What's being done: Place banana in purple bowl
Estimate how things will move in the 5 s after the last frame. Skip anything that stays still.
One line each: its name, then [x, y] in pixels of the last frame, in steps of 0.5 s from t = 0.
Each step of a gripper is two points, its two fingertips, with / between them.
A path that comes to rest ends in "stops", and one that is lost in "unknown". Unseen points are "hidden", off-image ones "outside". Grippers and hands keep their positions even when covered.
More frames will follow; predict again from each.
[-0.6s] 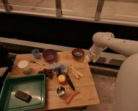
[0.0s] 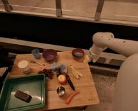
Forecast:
yellow bananas: [76, 73] [76, 73] [76, 73] [76, 73] [76, 73] [76, 73] [76, 73] [76, 73] [76, 72] [76, 71] [78, 69]
robot's right gripper: [85, 63]/[95, 61] [85, 63]/[95, 61] [85, 63]/[95, 61] [84, 61]/[93, 58] [84, 65]/[93, 63] [78, 67]/[86, 65] [75, 70]/[83, 67] [75, 71]/[83, 68] [74, 72]/[82, 69] [77, 72]/[78, 71] [78, 69]/[78, 69]

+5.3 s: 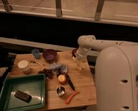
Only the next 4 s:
yellow bananas: [78, 63] [73, 52] [59, 47] [57, 47] [59, 50] [57, 53] [51, 54] [50, 54] [48, 52]
robot's right gripper: [78, 64]/[79, 63] [74, 52]/[74, 52] [61, 48]/[62, 47] [57, 47]/[57, 47] [62, 52]/[63, 51] [59, 54]/[60, 53] [52, 54]/[52, 53] [50, 55]/[53, 53] [47, 54]/[53, 49]

